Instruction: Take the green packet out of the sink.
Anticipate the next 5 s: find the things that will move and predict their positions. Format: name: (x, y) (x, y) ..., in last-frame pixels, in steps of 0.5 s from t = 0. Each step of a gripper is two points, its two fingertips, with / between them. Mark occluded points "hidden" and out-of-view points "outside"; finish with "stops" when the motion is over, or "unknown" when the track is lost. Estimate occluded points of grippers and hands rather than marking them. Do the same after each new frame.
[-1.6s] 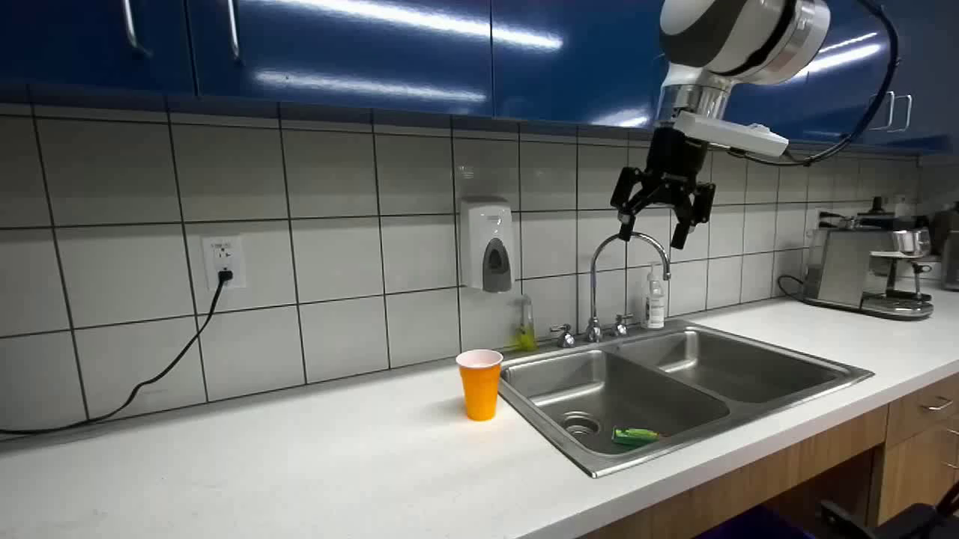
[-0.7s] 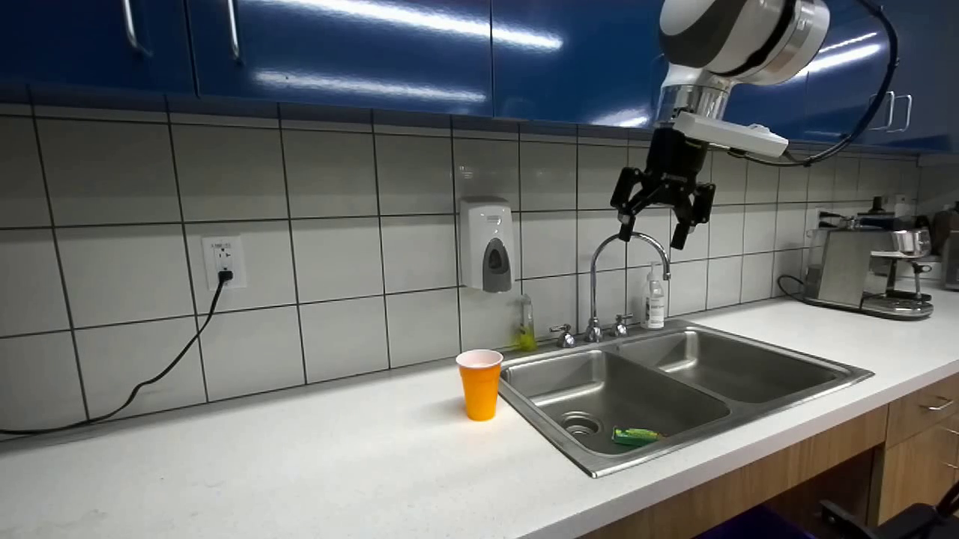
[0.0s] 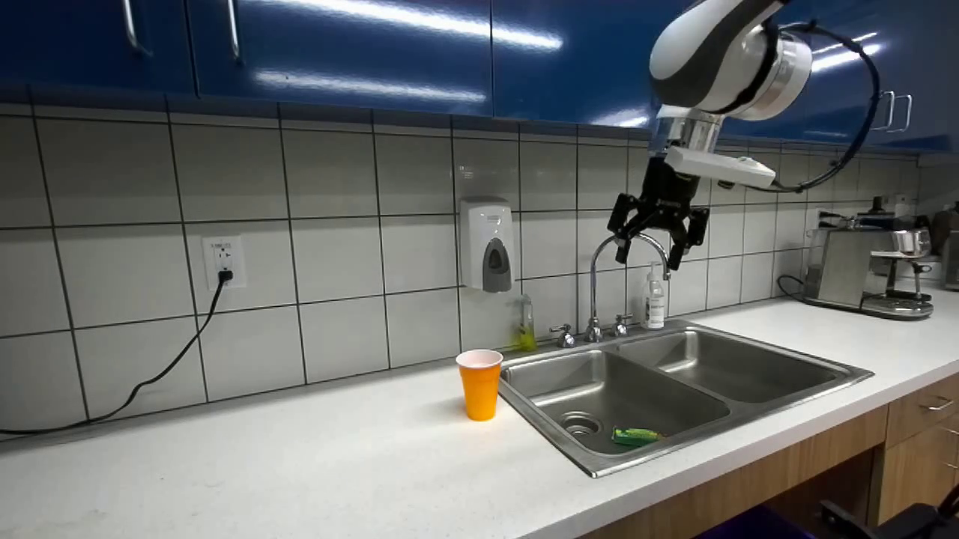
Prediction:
gripper: (669, 267)/(623, 262) (664, 308)/(621, 306) (655, 336)/(614, 337) (655, 360)/(616, 362) (658, 380)/(621, 383) (663, 396)/(626, 400) (667, 407)/(630, 411) stops

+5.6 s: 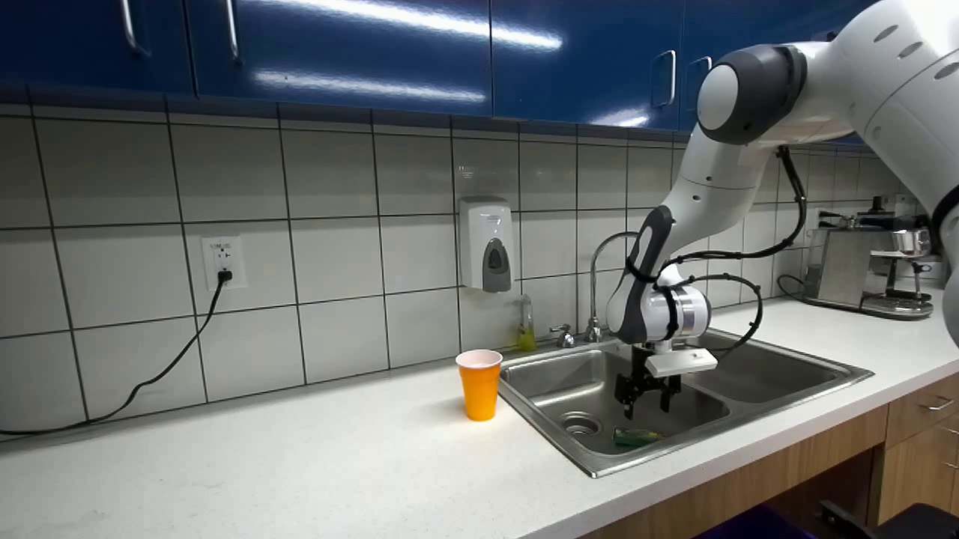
gripper: (663, 409)/(631, 418) (652, 415)/(626, 426) (649, 415)/(626, 426) (649, 415)/(631, 428) (651, 417)/(637, 430) (650, 421)/(638, 435) (649, 429)/(638, 443) (643, 431)/(632, 445) stops

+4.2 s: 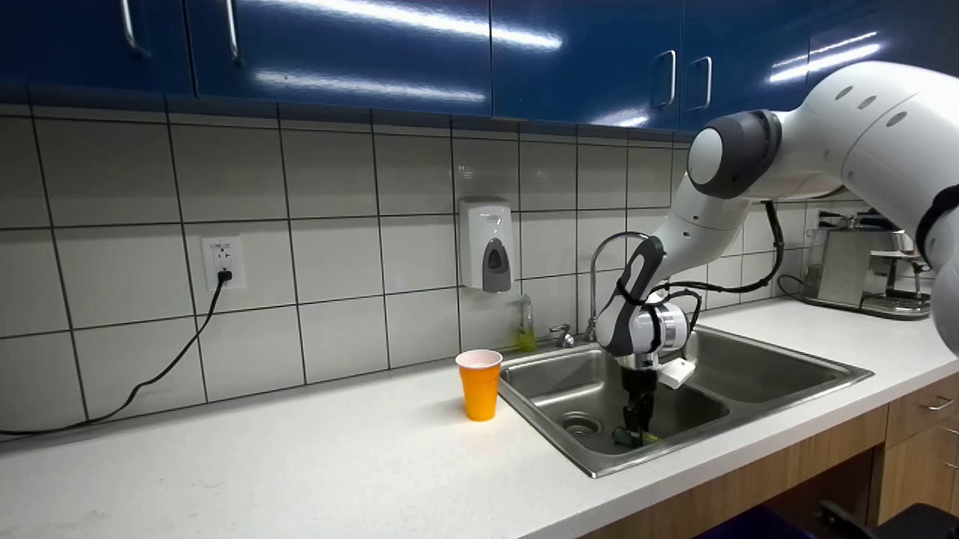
green snack packet: (638, 440) (639, 435) (639, 429) (640, 423) (639, 415) (635, 404) (631, 397) (628, 391) (622, 388) (611, 396) (599, 403)
gripper: (643, 439)/(639, 446) (643, 439)/(639, 446) (642, 433)/(636, 440) (639, 420)/(632, 426) (640, 413)/(631, 418) (638, 402)/(628, 407) (636, 390)/(625, 394) (633, 382)/(623, 387) (624, 383)/(613, 389) (612, 385)/(602, 392) (603, 394)/(594, 402)

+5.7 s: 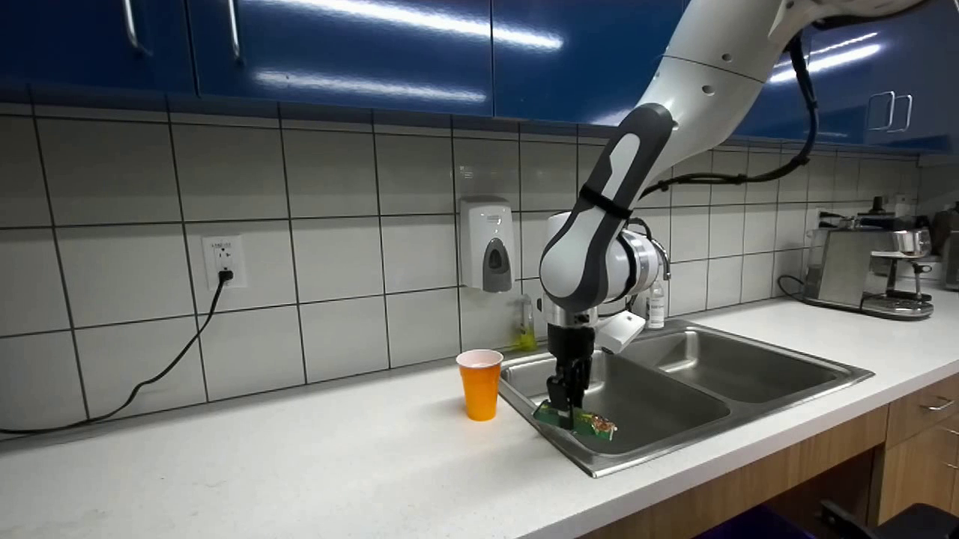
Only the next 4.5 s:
green snack packet: (575, 422) (552, 435) (532, 451) (513, 466) (499, 470) stops
gripper: (574, 416)/(567, 426) (551, 429)/(545, 440) (531, 445)/(526, 458) (514, 460)/(508, 473) (501, 463)/(493, 478) (501, 453)/(485, 482) (504, 440)/(488, 467) (516, 425)/(498, 449) (564, 409)/(542, 427) (612, 394)/(586, 409)

